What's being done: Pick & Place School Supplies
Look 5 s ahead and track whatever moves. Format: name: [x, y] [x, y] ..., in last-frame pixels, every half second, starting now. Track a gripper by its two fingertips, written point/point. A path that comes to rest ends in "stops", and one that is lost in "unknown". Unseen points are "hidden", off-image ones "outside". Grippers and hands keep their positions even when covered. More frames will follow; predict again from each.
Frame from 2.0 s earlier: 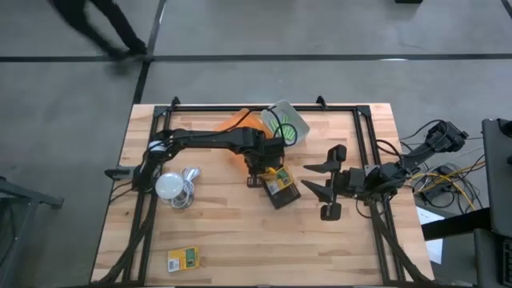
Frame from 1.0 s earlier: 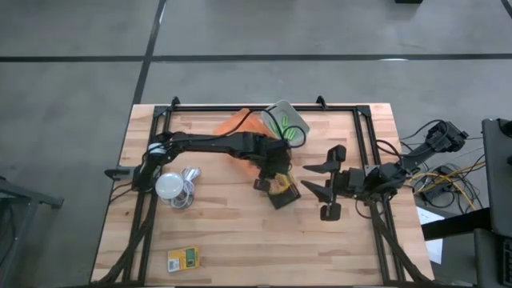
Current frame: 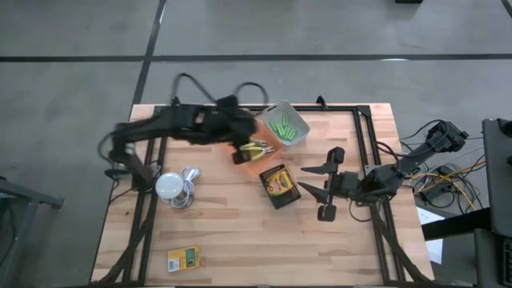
robot's left gripper: [249, 123]/[250, 128] [224, 166]/[225, 171] [216, 203]/[218, 207] [217, 213]/[219, 215] [217, 213]/[220, 215] [218, 214]/[221, 216] [221, 214]/[224, 214] [235, 220]/[238, 219] [202, 232]/[206, 231] [185, 242]/[190, 240] [187, 257]/[192, 256]

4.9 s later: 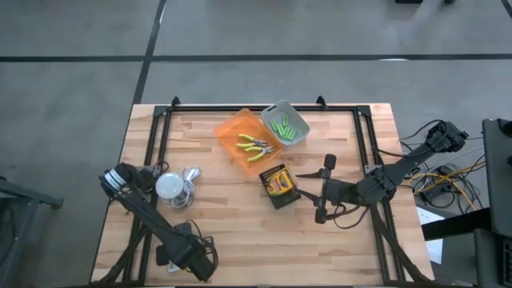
yellow crayon box: [183, 259] [183, 259] [183, 259] [183, 259] [183, 259] [183, 259] [184, 257] [195, 245] [210, 225] [222, 213] [222, 229]
robot's left gripper: [187, 255]/[191, 254] [191, 230]/[196, 229] [213, 185]/[217, 186] [189, 225]/[192, 229] [180, 264]/[182, 268] [177, 261]/[180, 264] [177, 258]/[180, 261] [192, 242]/[194, 245] [210, 217]/[212, 221] [219, 201]/[221, 205] [237, 205]/[240, 208]

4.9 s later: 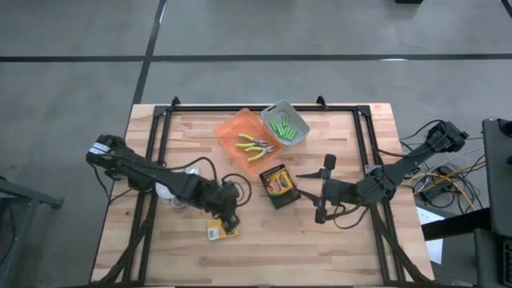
robot's left gripper: [233, 208]/[236, 212] [240, 205]/[243, 207] [239, 212]/[242, 212] [235, 216]/[240, 216] [235, 218]/[239, 218] [234, 231]/[234, 231] [251, 219]/[252, 219] [255, 220]/[256, 220] [245, 227]/[245, 228] [245, 229]/[245, 230] [241, 227]/[241, 228]

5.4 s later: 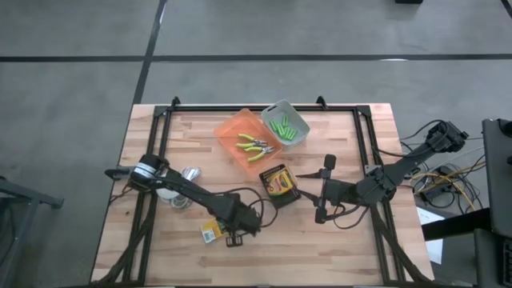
yellow crayon box: [215, 229] [215, 229] [215, 229] [216, 227] [219, 223] [223, 219] stops
robot's left gripper: [238, 221]/[238, 222] [241, 234]/[241, 235] [220, 232]/[220, 232] [223, 224]/[223, 225] [227, 216]/[228, 217] [228, 208]/[228, 209] [226, 208]/[226, 209] [226, 202]/[226, 204] [230, 196]/[229, 197] [231, 195]/[229, 200] [230, 193]/[227, 201]

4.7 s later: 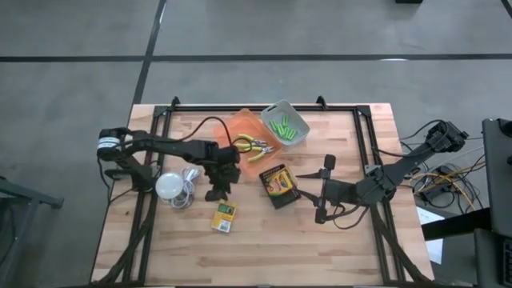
yellow crayon box: [224, 217] [224, 217] [224, 217] [224, 217] [225, 218] [236, 213] [246, 205] [256, 198] [264, 192] [273, 186] [274, 185]
robot's left gripper: [233, 192]/[230, 199] [228, 194]/[225, 201] [228, 198]/[225, 205] [228, 199]/[226, 204] [227, 202]/[227, 203] [235, 199]/[235, 199] [244, 188]/[244, 188] [252, 184]/[252, 184] [269, 173]/[269, 173] [273, 172]/[273, 172] [276, 169]/[276, 169]

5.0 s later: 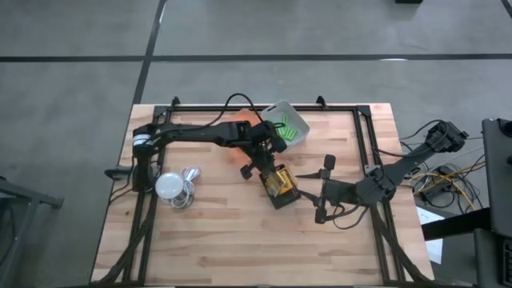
robot's left gripper: [276, 169]/[276, 169] [279, 167]/[275, 171] [284, 154]/[279, 162] [257, 147]/[252, 157] [228, 145]/[227, 156] [199, 150]/[197, 161] [179, 156]/[177, 166] [192, 161]/[191, 170] [199, 167]/[198, 175] [197, 155]/[198, 163] [197, 149]/[199, 156]

